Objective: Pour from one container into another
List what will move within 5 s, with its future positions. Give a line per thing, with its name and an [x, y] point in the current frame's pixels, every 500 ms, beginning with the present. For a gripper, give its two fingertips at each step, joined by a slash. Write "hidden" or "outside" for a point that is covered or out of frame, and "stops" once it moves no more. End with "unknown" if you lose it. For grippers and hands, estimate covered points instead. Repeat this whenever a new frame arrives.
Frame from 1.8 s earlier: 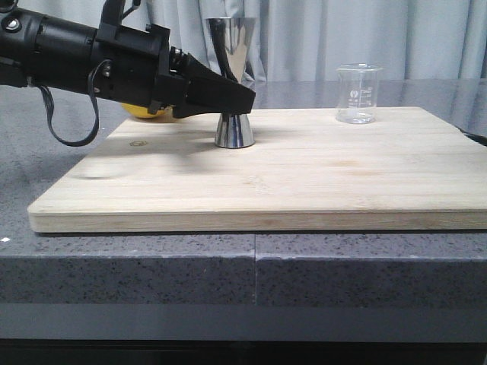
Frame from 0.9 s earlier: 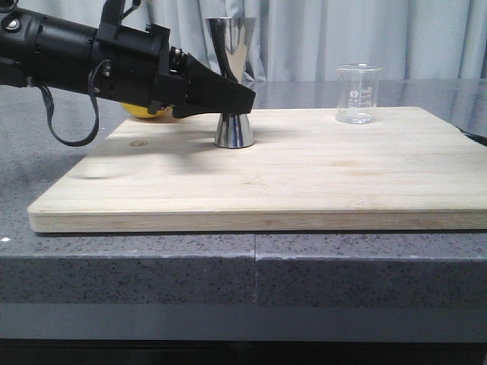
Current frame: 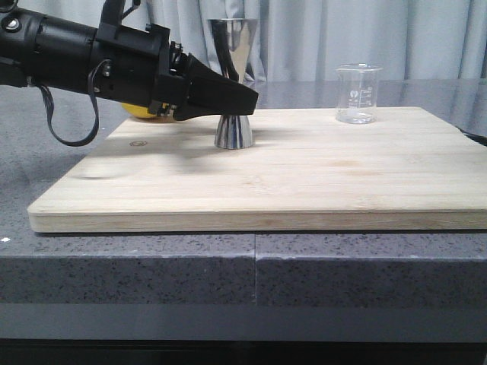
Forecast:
robot's left gripper: [245, 99]/[254, 103] [241, 97]/[254, 103] [222, 75]/[234, 80] [192, 48]/[201, 53] outside outside stops

